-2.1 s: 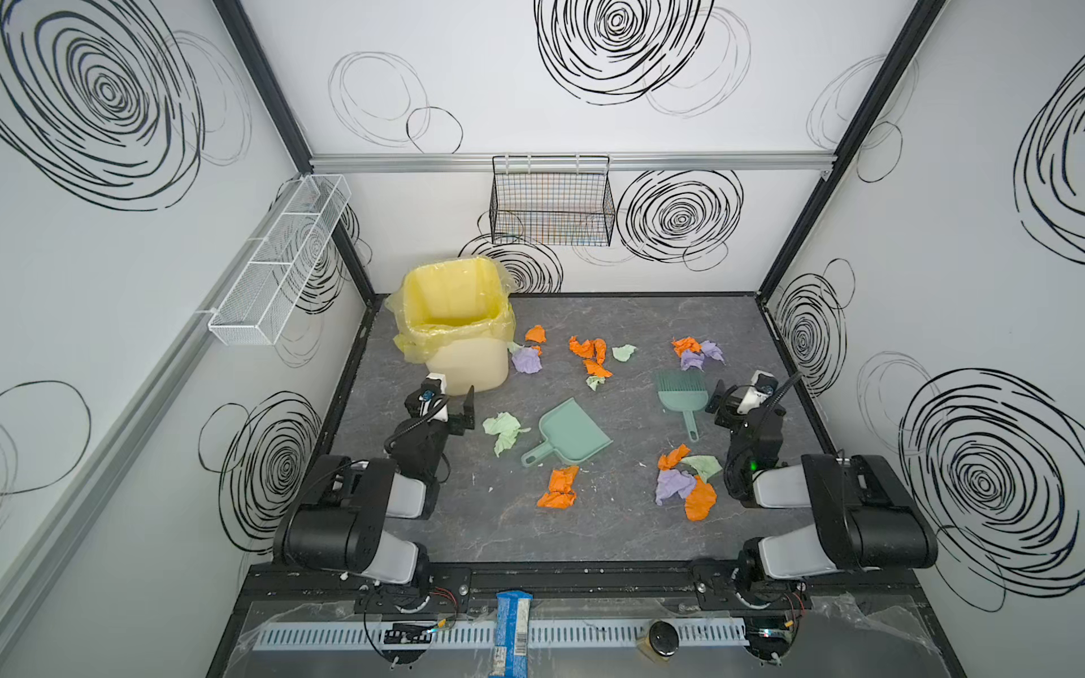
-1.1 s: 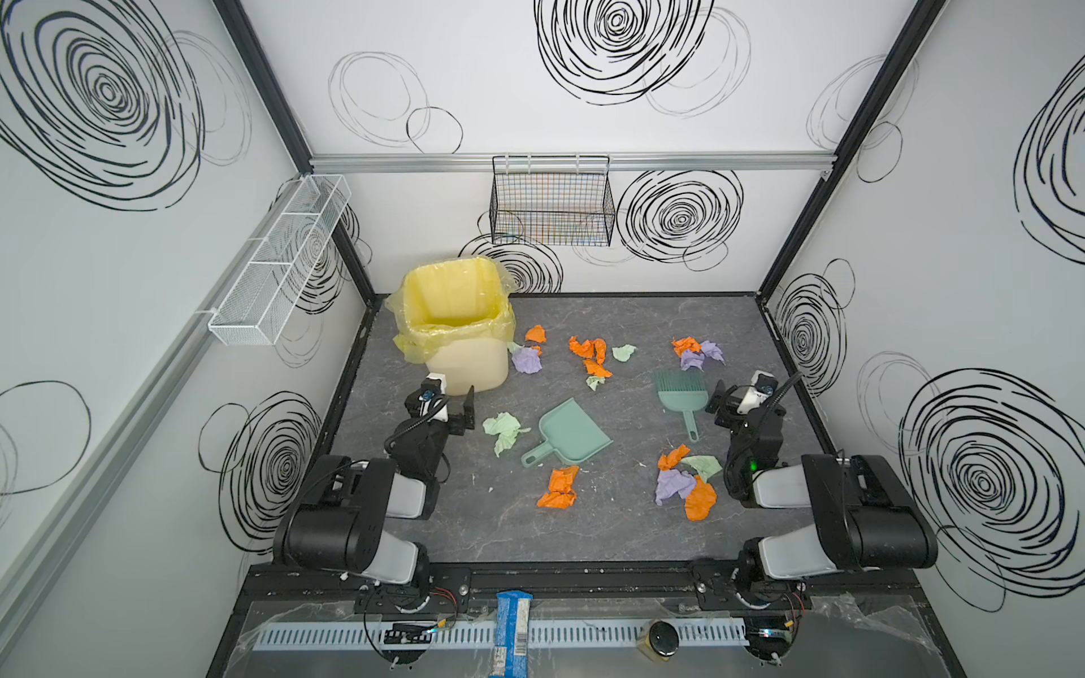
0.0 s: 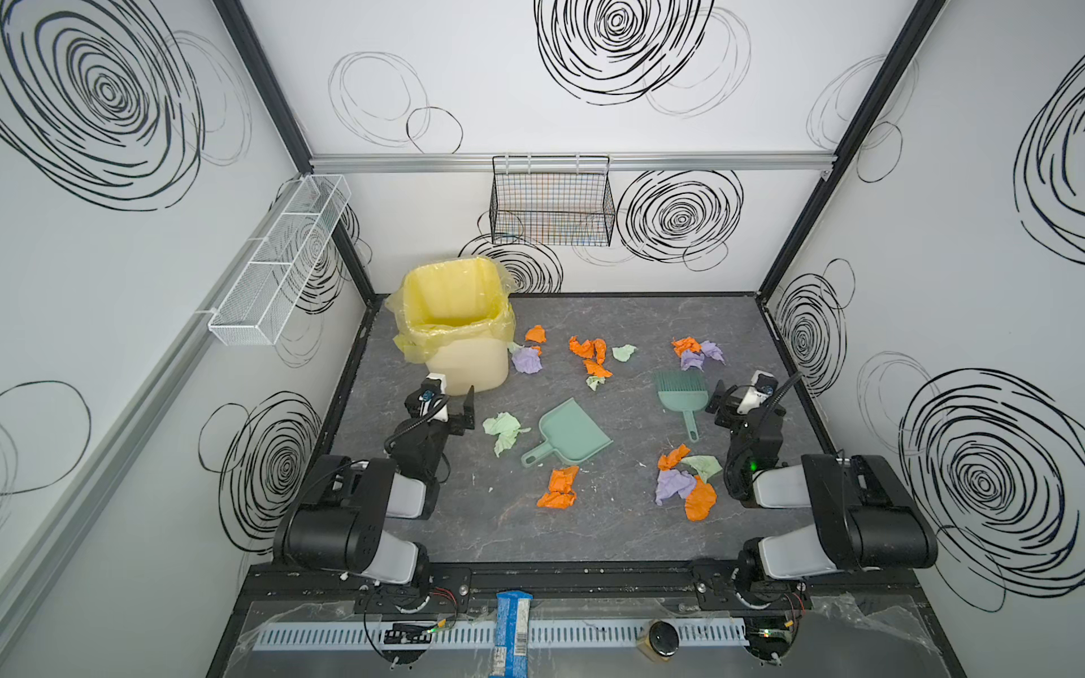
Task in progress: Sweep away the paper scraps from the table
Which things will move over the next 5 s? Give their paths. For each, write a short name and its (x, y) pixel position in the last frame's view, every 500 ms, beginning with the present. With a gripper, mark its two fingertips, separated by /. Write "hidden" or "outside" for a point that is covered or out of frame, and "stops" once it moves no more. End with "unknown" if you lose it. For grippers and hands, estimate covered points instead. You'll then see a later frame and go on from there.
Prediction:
green hand brush: (681, 397) (681, 397) (681, 397) (681, 397) (681, 397) (682, 395) (685, 397) (670, 384) (654, 356) (632, 360) (625, 361)
robot's left gripper: (430, 383)/(471, 387) (430, 383)/(471, 387) (432, 380)/(472, 385) (418, 345)/(460, 357) (434, 392)/(471, 410) (434, 394)/(470, 411) (435, 397)/(471, 414) (469, 370)/(499, 395) (553, 375)/(572, 394) (591, 364)/(606, 376) (595, 361)/(610, 373)
robot's right gripper: (720, 382)/(764, 394) (722, 389)/(767, 401) (736, 375)/(781, 393) (730, 380)/(771, 400) (686, 428)/(717, 435) (683, 425)/(703, 427) (686, 427)/(694, 428) (674, 406)/(683, 406) (659, 397)/(668, 397) (635, 406)/(644, 405) (630, 406)/(639, 405)

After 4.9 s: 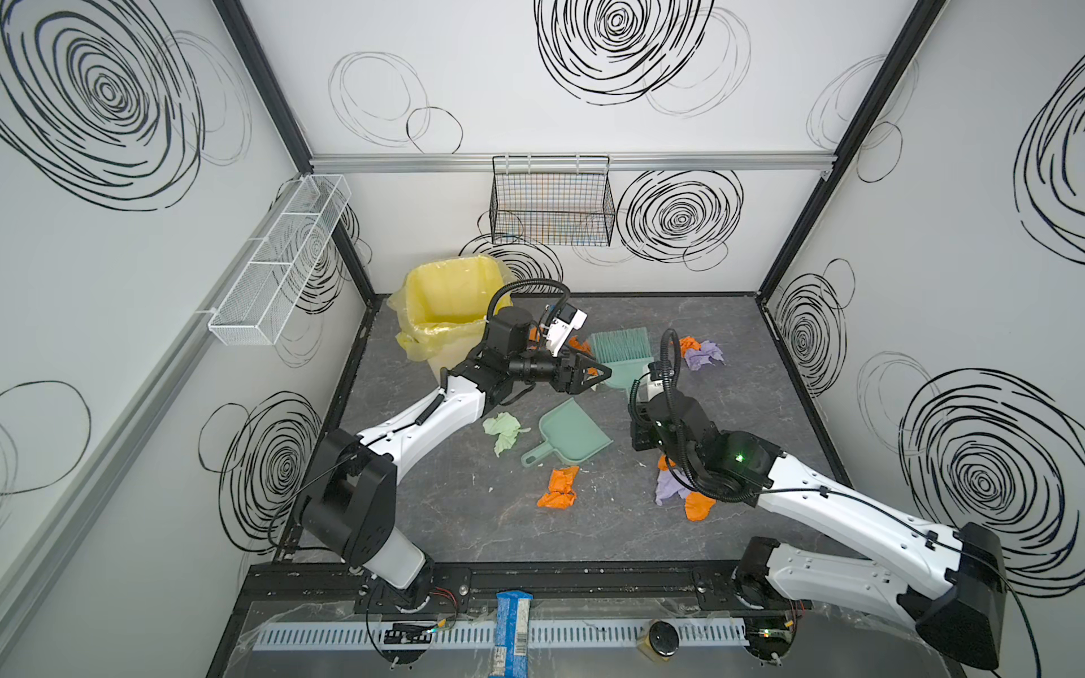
green hand brush: (626, 363) (624, 356) (615, 354) (613, 351) (606, 347) (579, 329) (577, 324) (575, 319) (582, 315) (622, 322) (653, 344)
robot's left gripper: (596, 361)/(611, 373) (587, 358)/(603, 368) (601, 357)/(613, 364) (608, 362)/(612, 364) (605, 364)/(607, 365) (579, 337)/(580, 337) (577, 331)/(578, 331) (578, 331)/(579, 331) (577, 331)/(578, 332) (555, 365)/(571, 379) (518, 404)/(537, 440)
robot's right gripper: (630, 407)/(639, 406) (628, 402)/(637, 400) (621, 401)/(630, 400) (613, 399)/(622, 398) (606, 404)/(627, 400) (620, 397)/(632, 394) (608, 386)/(609, 383) (592, 359)/(593, 357) (595, 356)/(595, 355) (635, 353)/(637, 353) (672, 377)/(675, 378)

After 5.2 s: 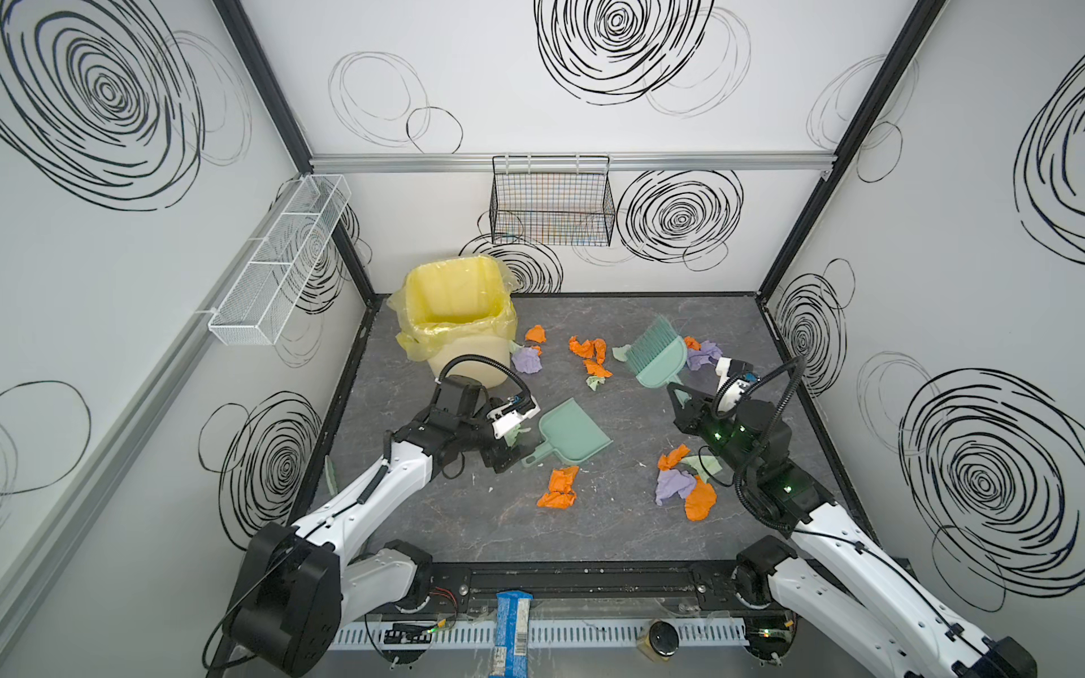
robot's left gripper: (517, 416)/(532, 451) (533, 429)/(547, 461) (544, 428)/(559, 459) (535, 439)/(550, 469) (532, 440)/(546, 468) (526, 434)/(541, 462) (532, 442)/(539, 455) (525, 426)/(531, 439) (525, 424)/(534, 451) (535, 428)/(542, 454) (539, 429)/(542, 444)

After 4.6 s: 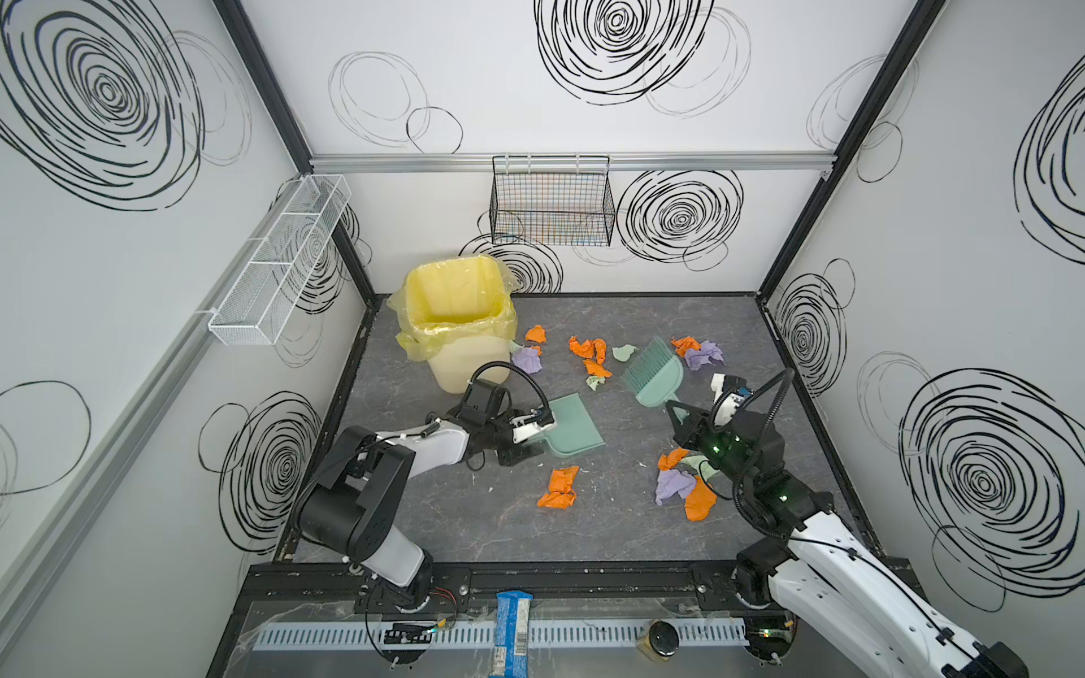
green hand brush: (654, 375) (654, 375) (655, 376) (656, 377) (640, 366) (606, 339) (572, 312) (571, 325) (587, 357) (602, 389) (580, 409)
green dustpan: (565, 427) (567, 430) (568, 431) (568, 431) (557, 431) (532, 431) (508, 432) (499, 436) (496, 442) stops
purple paper scrap: (527, 359) (527, 359) (527, 359) (527, 359) (527, 359) (527, 359) (527, 359) (540, 376) (559, 401) (579, 426) (588, 439)
small orange paper scrap: (536, 334) (536, 334) (536, 334) (536, 334) (536, 334) (536, 334) (536, 334) (551, 356) (574, 389) (598, 421) (608, 439)
orange paper scrap: (597, 368) (597, 368) (597, 368) (597, 368) (597, 368) (597, 368) (597, 368) (605, 373) (617, 381) (628, 389) hidden
robot's left gripper: (535, 429)/(541, 453) (539, 429)/(542, 442) (538, 425)/(544, 445) (540, 427)/(544, 443) (540, 429)/(543, 440) (516, 417)/(521, 428) (472, 435)/(478, 446) (461, 458)/(466, 469) stops
robot's right gripper: (668, 403)/(671, 404) (668, 403)/(671, 404) (670, 403)/(672, 404) (670, 403)/(673, 404) (670, 405)/(672, 406) (668, 407)/(671, 408) (600, 332)/(602, 334) (542, 318)/(544, 320) (545, 349)/(547, 352) (595, 387)/(596, 389) (620, 411)/(621, 412)

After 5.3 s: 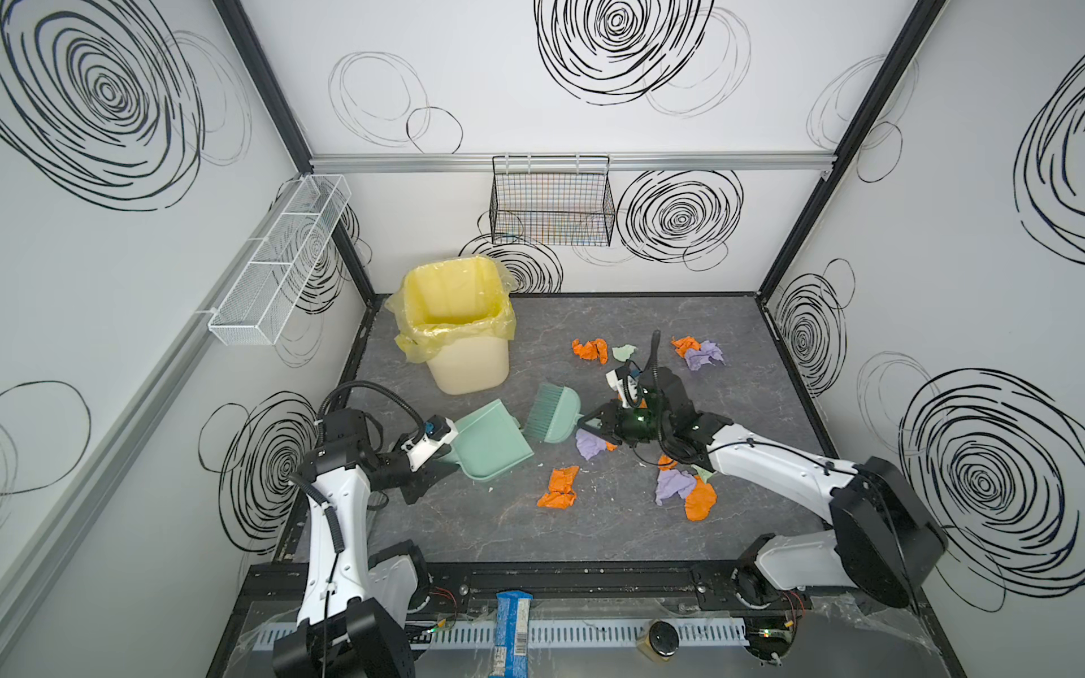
green hand brush: (558, 415) (549, 428) (541, 441) (598, 429) (602, 315) (615, 341) (631, 374) (646, 357) (627, 345) (588, 360) (622, 392)
purple paper scrap: (590, 442) hidden hidden (619, 437) stops
small orange paper scrap: (610, 444) hidden hidden (636, 449) stops
orange paper scrap: (588, 351) (588, 351) (588, 351) (588, 351) (588, 351) (589, 356) (601, 386) (616, 407) (621, 408) (621, 408) (627, 417)
orange paper scrap: hidden hidden hidden (636, 398) (636, 398) (636, 398) (640, 405) (650, 414) (654, 417) (654, 417) (668, 428)
robot's right gripper: (580, 423)/(582, 424) (531, 429)/(533, 430) (559, 443)/(561, 445) (619, 436)/(622, 437) (616, 330)/(618, 332) (616, 332)/(617, 335) (638, 374)/(639, 377) (668, 386)/(669, 388) (606, 321)/(607, 323) (584, 362)/(586, 364) (636, 400)/(638, 402)

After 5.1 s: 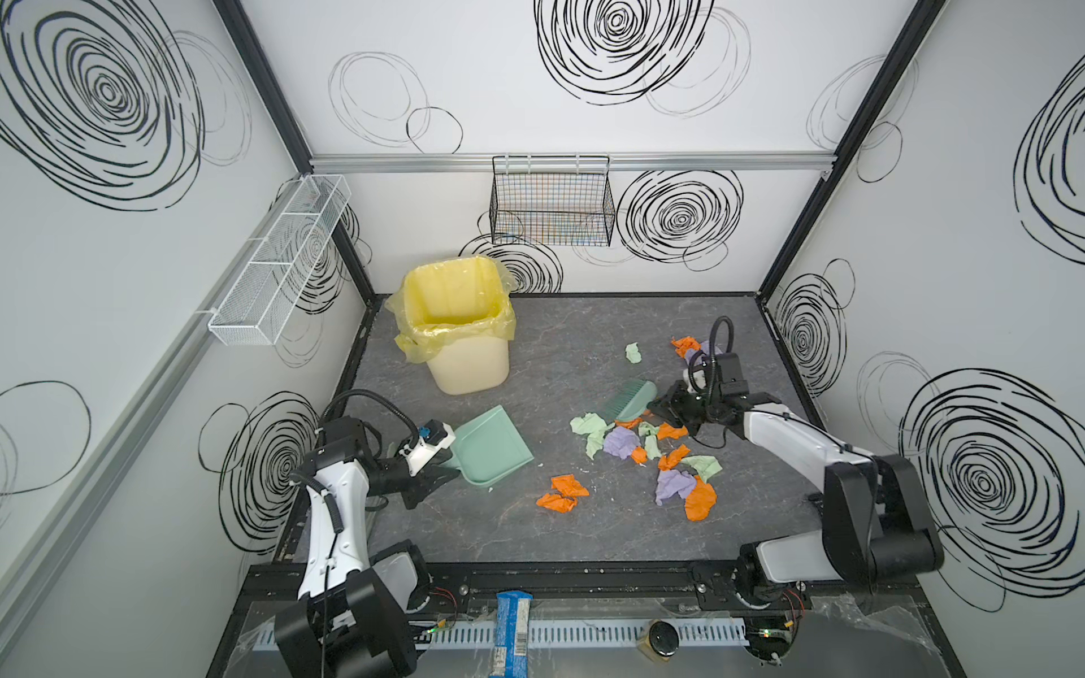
green hand brush: (632, 400) (659, 349) (663, 340) (667, 374) (689, 354) (717, 292) hidden hidden hidden hidden (729, 376)
small green paper scrap: (632, 353) (632, 353) (632, 353) hidden hidden (649, 407) (649, 407) (649, 407) hidden hidden (649, 408)
orange paper scrap: (685, 346) (685, 346) hidden hidden (685, 346) (685, 347) hidden hidden hidden hidden (653, 392)
purple paper scrap: (702, 354) (702, 354) hidden hidden (702, 354) (701, 356) hidden hidden hidden hidden (680, 407)
robot's right gripper: (648, 406)/(650, 409) (675, 361)/(676, 364) (664, 346)/(665, 349) (669, 384)/(669, 387) (700, 375)/(702, 378) (728, 315)/(733, 315) (715, 335)/(718, 332) (691, 361)/(693, 358) (681, 401)/(683, 398) (710, 376)/(713, 374) (730, 382)/(735, 381)

